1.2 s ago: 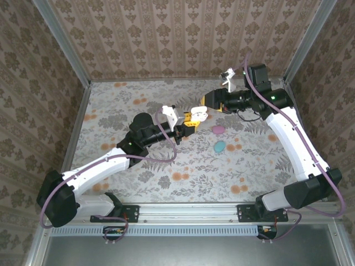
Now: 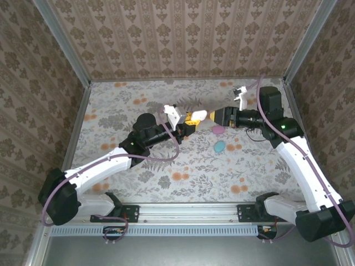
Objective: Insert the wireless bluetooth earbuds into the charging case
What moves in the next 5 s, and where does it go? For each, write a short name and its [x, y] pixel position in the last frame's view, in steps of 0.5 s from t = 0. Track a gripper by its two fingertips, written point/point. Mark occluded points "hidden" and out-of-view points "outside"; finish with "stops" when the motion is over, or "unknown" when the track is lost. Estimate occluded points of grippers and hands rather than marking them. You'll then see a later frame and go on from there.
white earbud charging case: [199, 116] [201, 119] [202, 121] [202, 124] [201, 128] [199, 139] stops
robot's left gripper: [197, 118]/[199, 121] [199, 122]/[201, 125] [201, 124]/[202, 128] [199, 121]/[202, 128] [178, 113]/[186, 124] [172, 112]/[182, 123] [171, 113]/[181, 124] [172, 113]/[182, 124] [147, 106]/[163, 113] [103, 125]/[123, 124] [108, 129]/[127, 129]
robot's right gripper: [211, 116]/[217, 116] [207, 124]/[209, 115] [204, 127]/[204, 120] [203, 126]/[203, 122] [203, 126]/[205, 125] [201, 143]/[203, 144] [198, 140]/[201, 141] [200, 140]/[208, 142] [232, 114]/[254, 114] [242, 130]/[262, 132] [237, 123]/[256, 123]

